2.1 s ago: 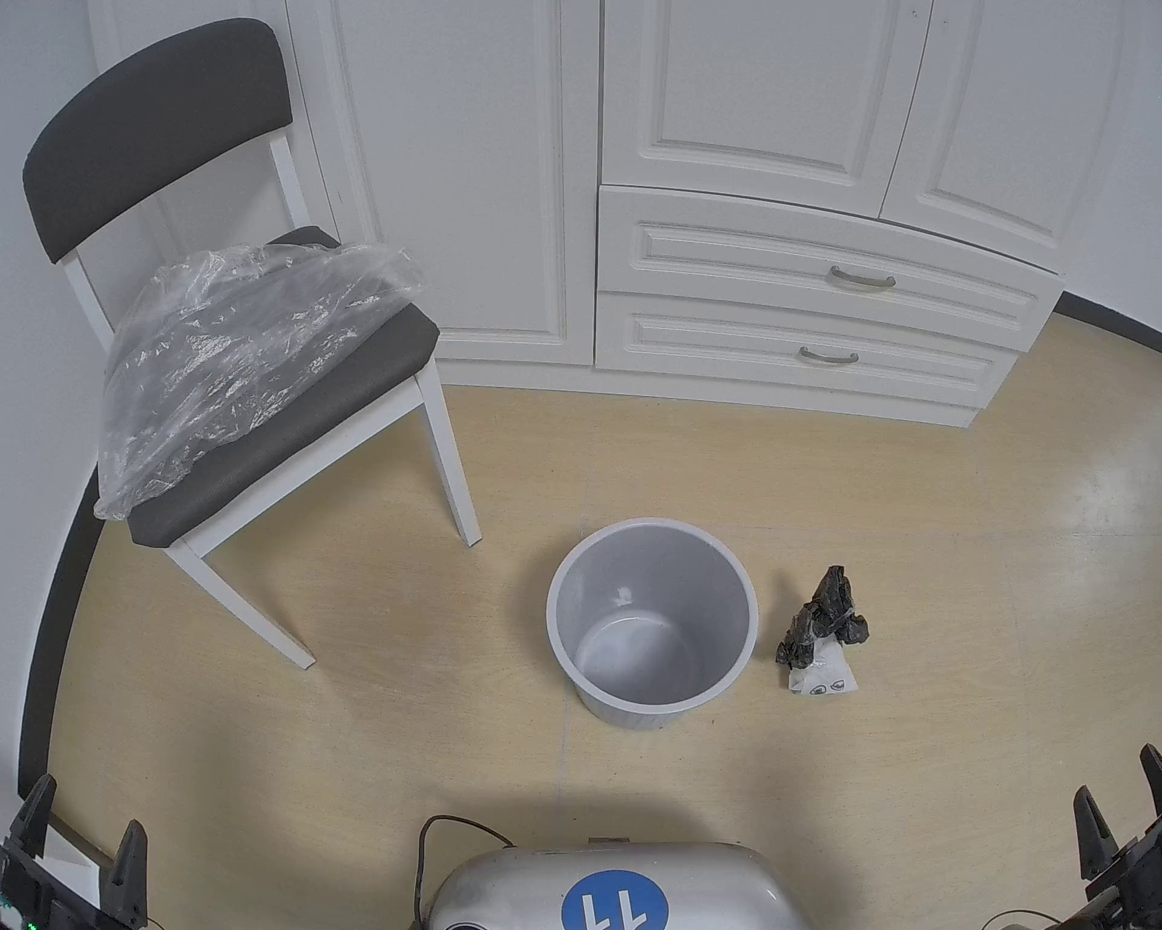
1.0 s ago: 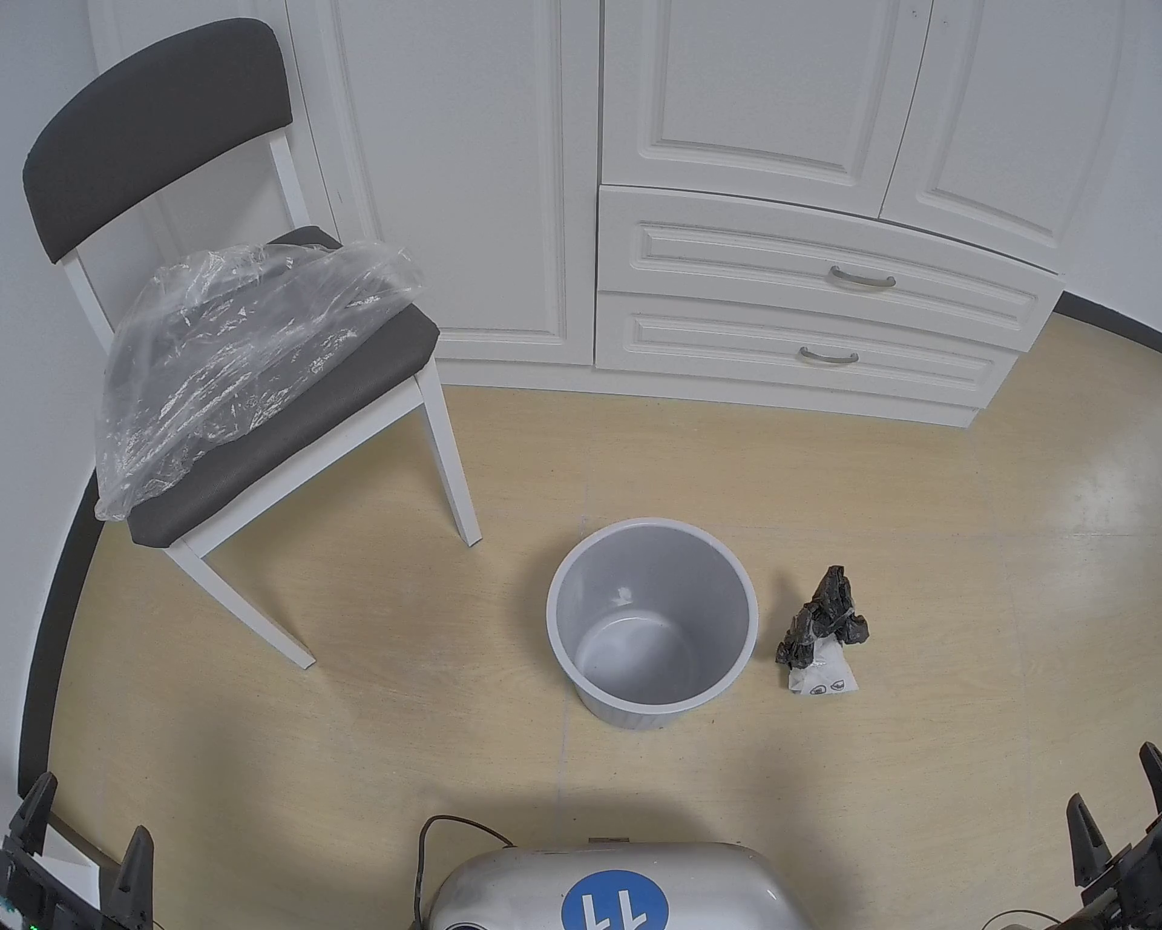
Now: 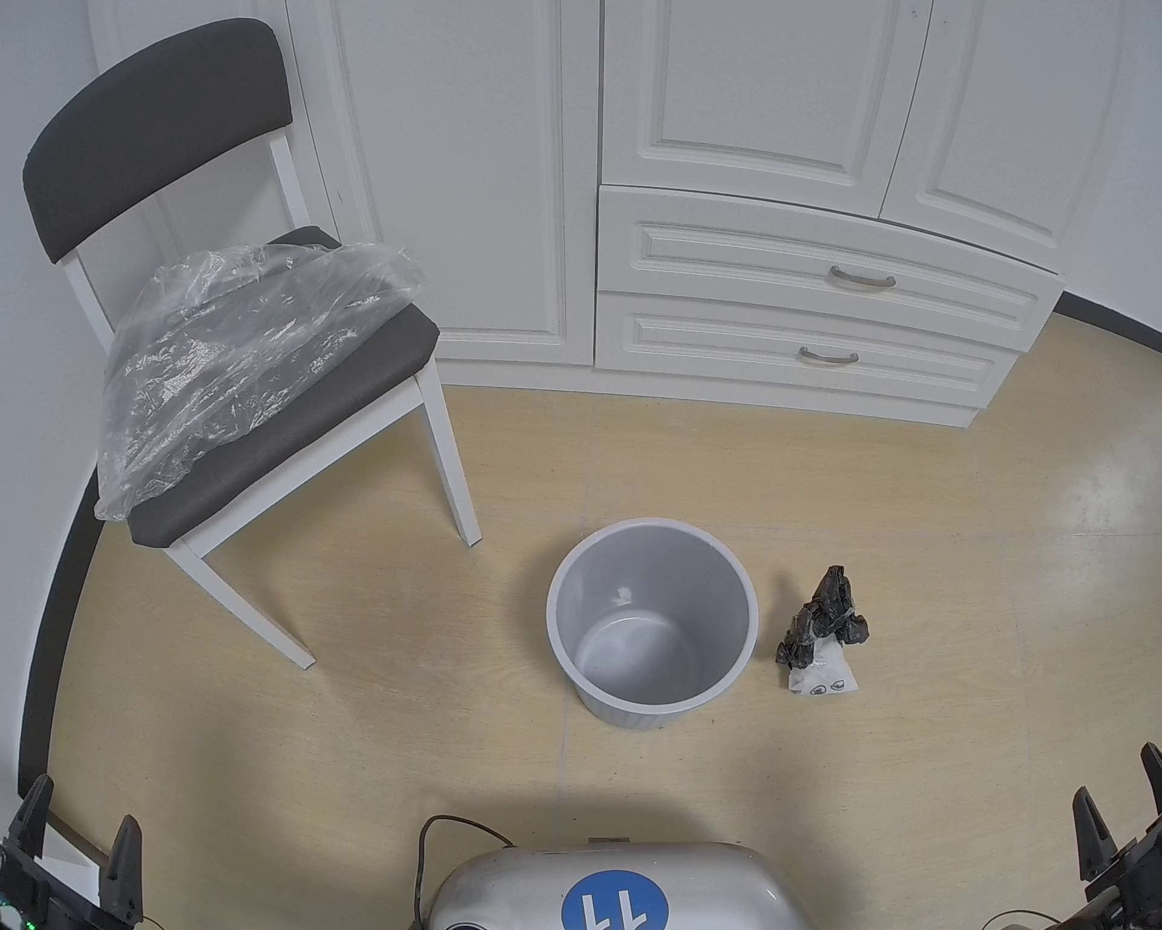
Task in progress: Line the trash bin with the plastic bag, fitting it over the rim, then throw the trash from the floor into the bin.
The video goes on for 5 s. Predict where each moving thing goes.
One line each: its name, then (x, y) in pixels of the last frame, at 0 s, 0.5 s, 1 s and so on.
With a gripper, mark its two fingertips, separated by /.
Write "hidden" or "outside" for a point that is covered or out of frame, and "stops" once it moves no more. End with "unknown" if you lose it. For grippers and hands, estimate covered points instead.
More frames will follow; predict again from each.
clear plastic bag: (232, 354) (232, 354) (232, 354) (232, 354) (232, 354) (233, 351) (236, 343) (241, 337) (240, 337) (244, 335) (268, 324)
robot's left gripper: (50, 780)/(130, 818) (8, 742)/(91, 800) outside/(45, 676) outside/(64, 544) (21, 489)/(89, 531) (41, 477)/(108, 507) (57, 473)/(125, 486) (59, 452)/(129, 451) (63, 466)/(133, 461) (104, 468)/(108, 468) (144, 409)/(148, 409)
robot's right gripper: (1082, 791)/(1145, 749) (1134, 760)/outside (1141, 656)/outside (1081, 494)/(1133, 481) (1039, 500)/(1096, 492) (1036, 499)/(1093, 491) (1046, 479)/(1101, 476) (1049, 478)/(1102, 475) (1047, 482)/(1101, 478) (1046, 482)/(1099, 477) (1038, 496)/(1093, 488)

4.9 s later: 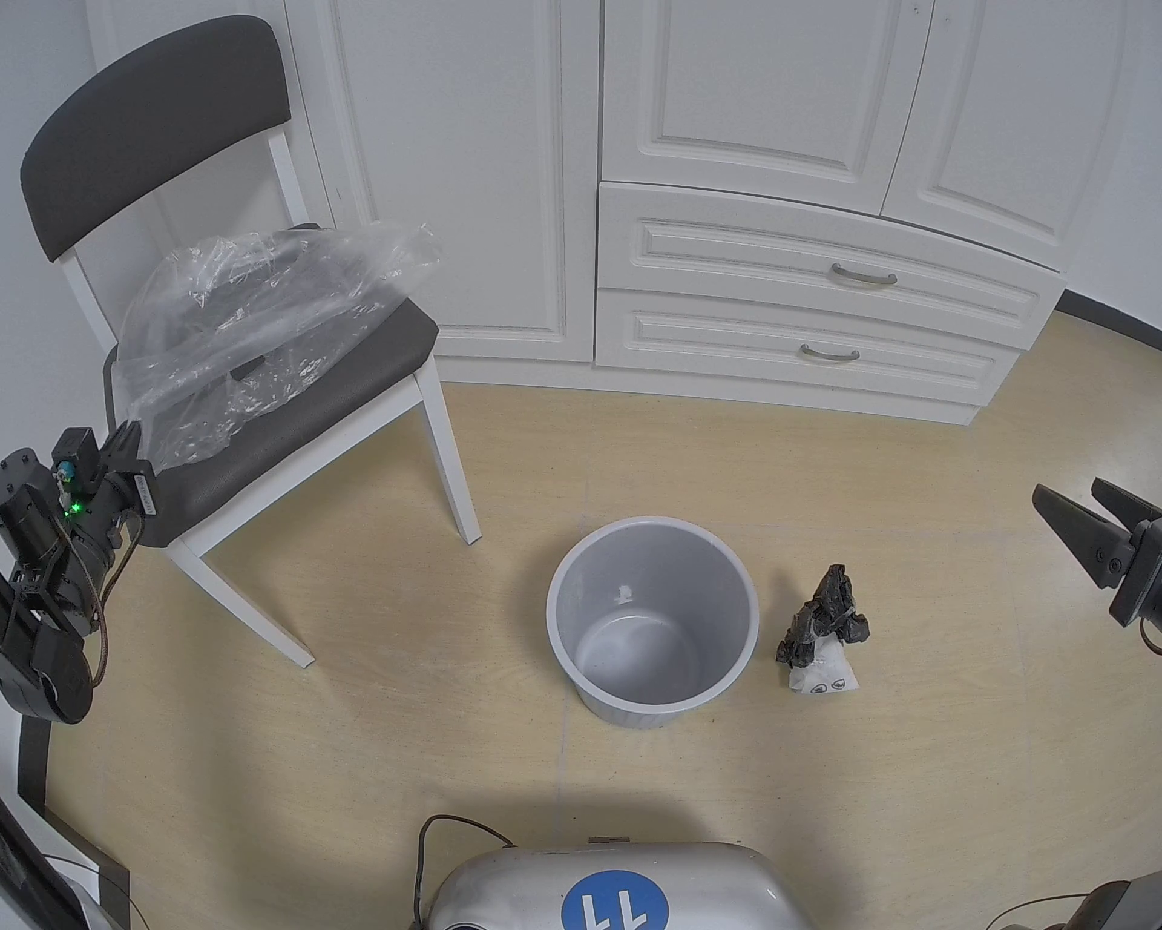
clear plastic bag: (260, 325) (301, 322) (332, 323) (357, 376) (401, 519) (451, 645) (490, 690) (447, 643) (383, 572) (381, 555) (382, 584)
robot's left gripper: (133, 423)/(137, 423) (193, 362)/(198, 363) (275, 302)/(281, 302) (310, 340)/(315, 341) (339, 589)/(343, 602) (346, 677)/(349, 696) (329, 647)/(331, 667) (145, 385)/(133, 394) outside outside (30, 441)/(13, 456)
robot's right gripper: (1040, 493)/(1095, 486) (1023, 504)/(1080, 491) (977, 542)/(1042, 520) (894, 551)/(969, 518) (839, 540)/(921, 516) (777, 567)/(865, 545) (720, 700)/(809, 650) (709, 780)/(793, 711) (716, 650)/(806, 621) (761, 565)/(845, 556) (773, 630)/(860, 606)

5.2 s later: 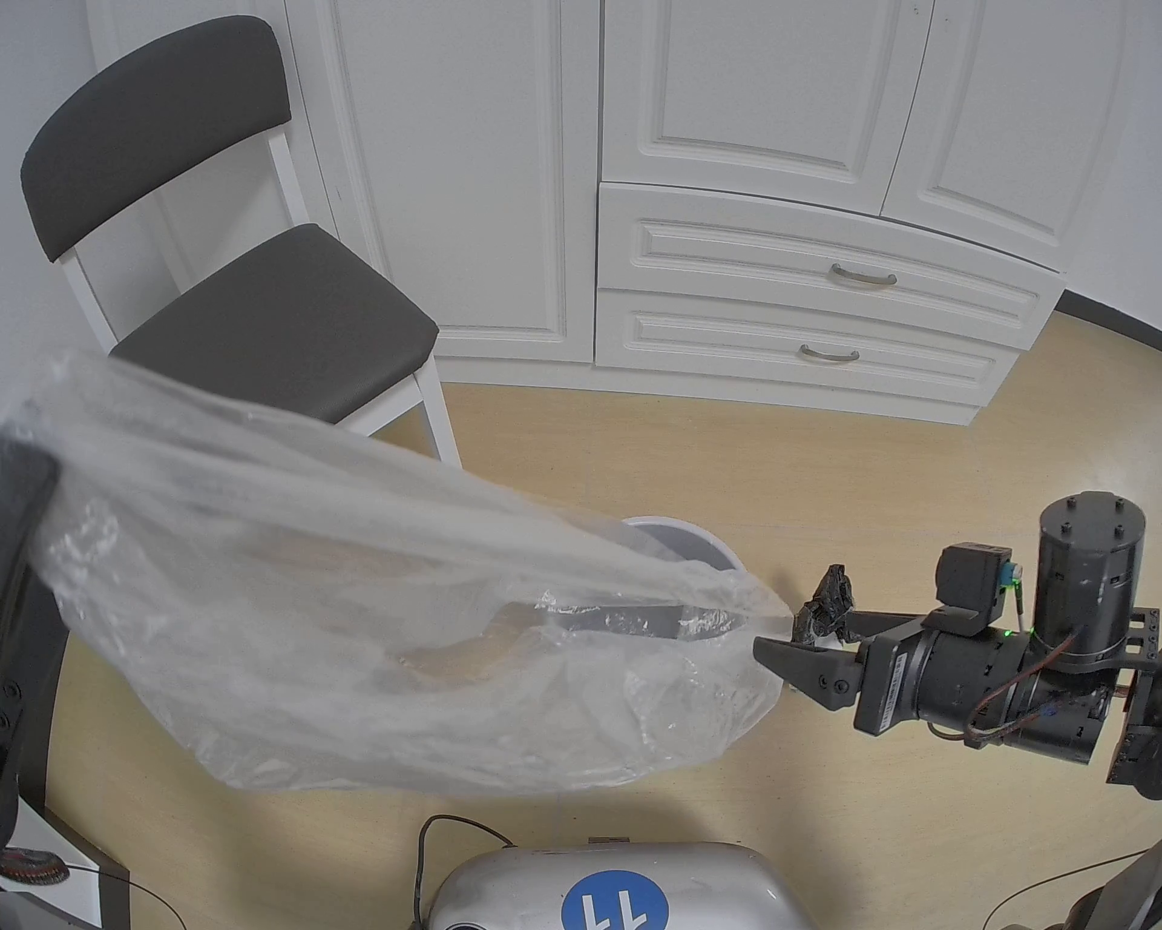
clear plastic bag: (372, 598) (350, 643) (337, 642) (324, 640) (312, 640) (305, 630) (298, 632) (299, 660) (305, 681) (309, 688) (387, 679)
robot's left gripper: (31, 432)/(14, 447) (33, 456)/(15, 472) (12, 460)/outside outside outside outside outside outside outside outside outside
robot's right gripper: (760, 646)/(848, 620) (732, 664)/(816, 639) (735, 690)/(806, 664) (731, 695)/(801, 671) (714, 686)/(783, 665) (706, 658)/(769, 639) (683, 710)/(742, 680) (674, 716)/(733, 688) (668, 728)/(727, 697) (689, 718)/(711, 707) (711, 690)/(714, 689)

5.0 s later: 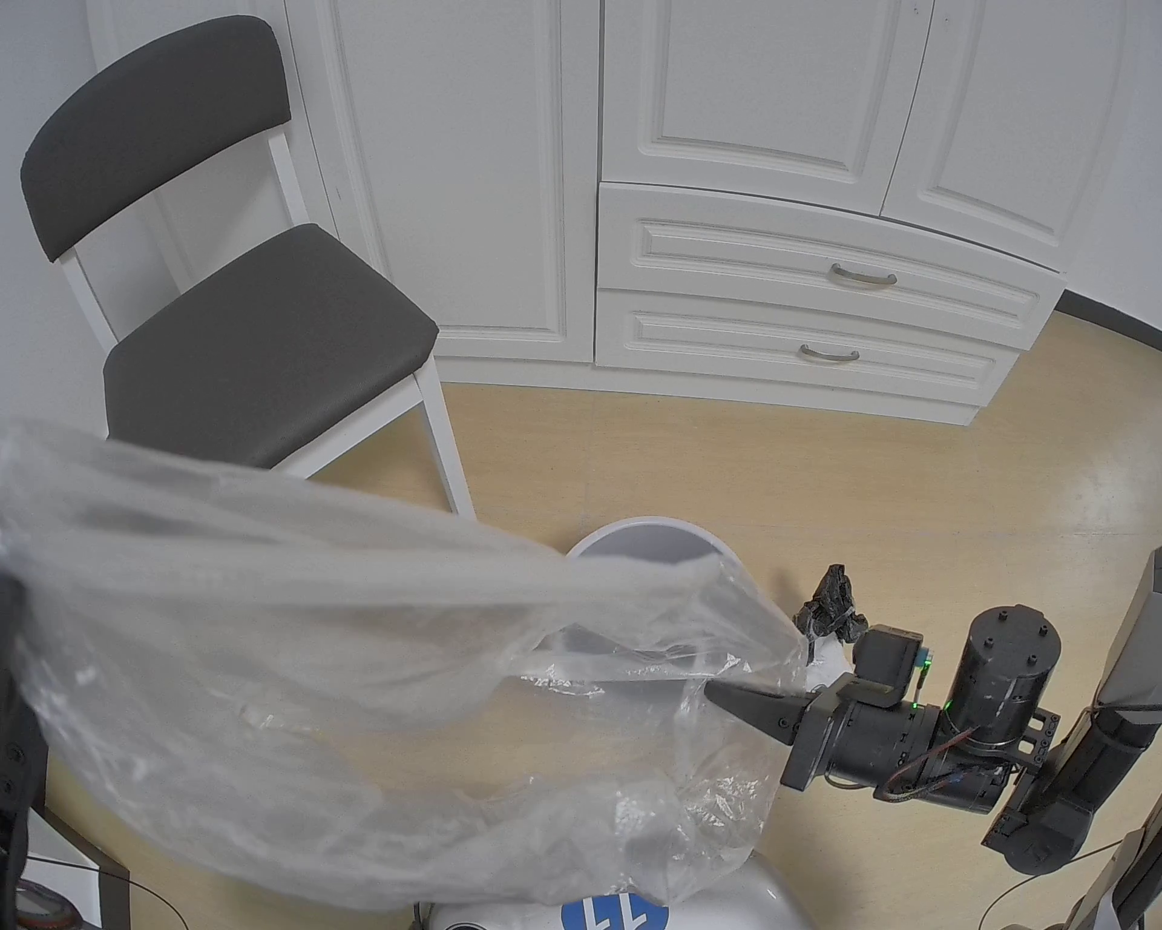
clear plastic bag: (387, 679) (612, 645) (695, 659) (777, 639) (743, 678) (742, 657) (741, 623) (730, 601) (729, 601) (734, 587) (740, 596)
robot's left gripper: outside (432, 754)/(435, 771) (470, 741)/(475, 749) (410, 657)/(417, 663) (409, 610)/(416, 614) (458, 549)/(465, 553) (511, 538)/(519, 543) (443, 508)/(450, 511) (413, 528)/(420, 531) (409, 532)/(416, 536) (418, 547)/(425, 550)
robot's right gripper: (711, 690)/(714, 689) (831, 523)/(834, 523) (914, 535)/(916, 535) (1040, 505)/(1042, 503) (986, 648)/(990, 643) (974, 613)/(978, 608) (947, 539)/(952, 535) (944, 570)/(949, 565) (982, 569)/(987, 565) (1005, 562)/(1010, 559) (1041, 589)/(1046, 586)

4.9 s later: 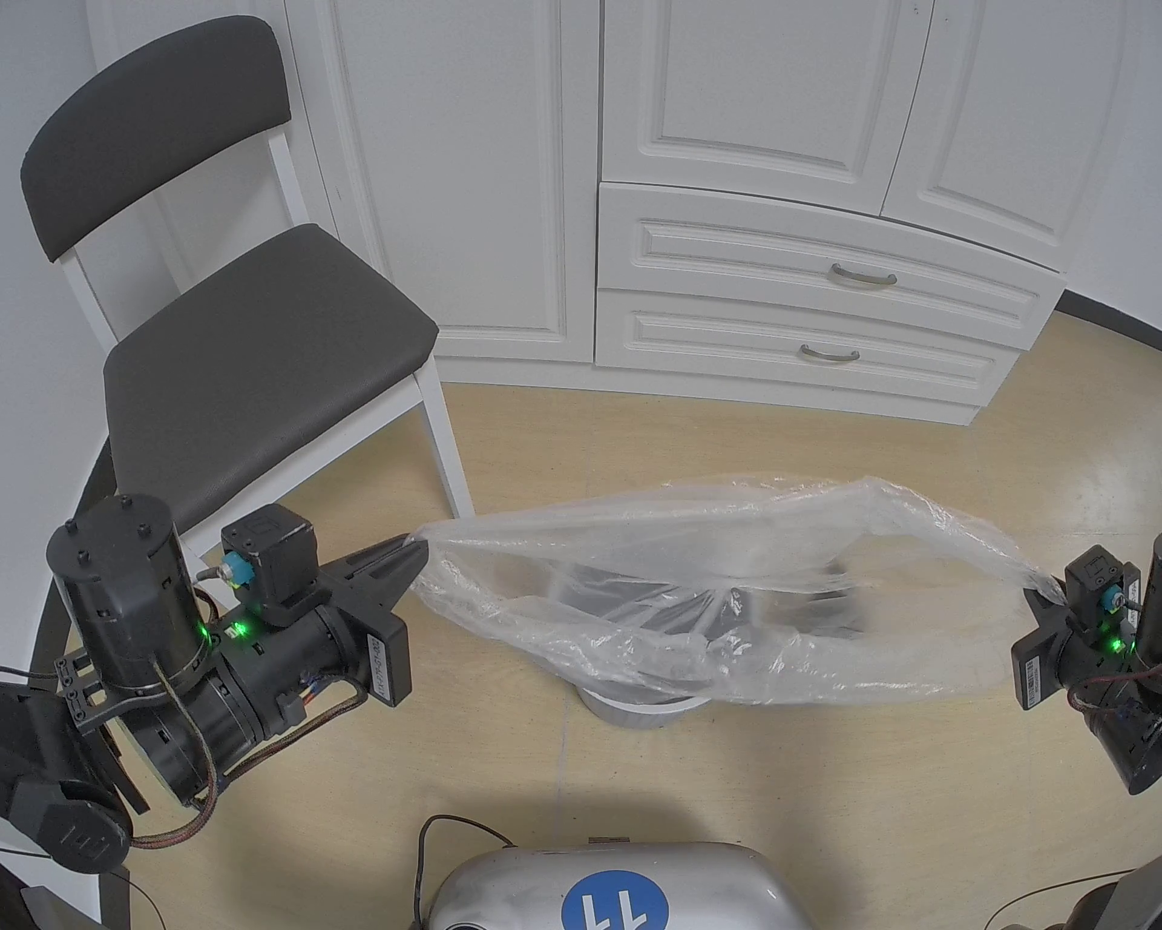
clear plastic bag: (743, 589) (738, 616) (739, 635) (713, 653) (661, 655) (635, 651) (649, 639) (662, 627) (663, 619) (664, 618) (673, 620)
robot's left gripper: (417, 544)/(423, 547) (425, 557)/(432, 560) (429, 548)/(436, 551) (537, 497)/(544, 502) (620, 528)/(627, 533) (669, 478)/(676, 480) (719, 484)/(726, 484) (730, 508)/(736, 508) (702, 526)/(708, 526) (666, 538)/(670, 537) (597, 505)/(602, 506)
robot's right gripper: (1030, 582)/(1035, 579) (1047, 572)/(1052, 569) (999, 543)/(1004, 538) (918, 558)/(922, 552) (767, 558)/(772, 554) (689, 588)/(694, 586) (720, 562)/(724, 561) (753, 561)/(757, 561) (726, 584)/(729, 583) (733, 577)/(737, 577) (792, 565)/(796, 564)

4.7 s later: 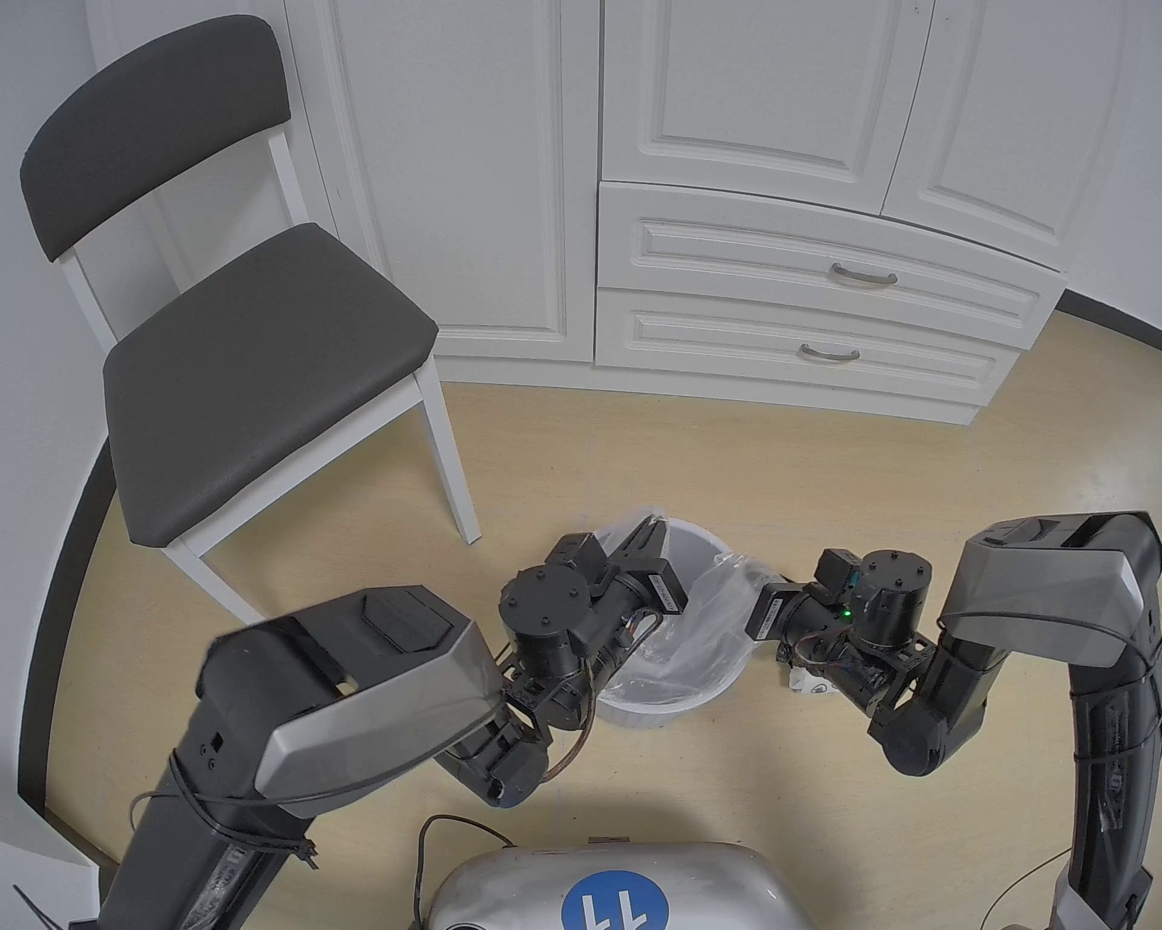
clear plastic bag: (670, 618) (675, 621) (686, 633) (692, 645) (687, 653) (681, 662) (676, 677) (671, 662) (667, 654) (665, 662) (665, 667)
robot's left gripper: (654, 521)/(659, 521) (552, 515)/(557, 516) (503, 558)/(507, 560) (483, 599)/(487, 602) (473, 618)/(477, 622) (449, 628)/(453, 631) (455, 654)/(458, 657) (469, 593)/(473, 596) (474, 615)/(478, 617) stops
robot's right gripper: (749, 569)/(753, 569) (814, 572)/(818, 571) (861, 623)/(865, 620) (889, 669)/(893, 666) (889, 685)/(892, 682) (893, 700)/(896, 697) (883, 714)/(886, 710) (854, 663)/(858, 660) (849, 689)/(853, 686) (851, 693)/(854, 690) (825, 714)/(892, 654)

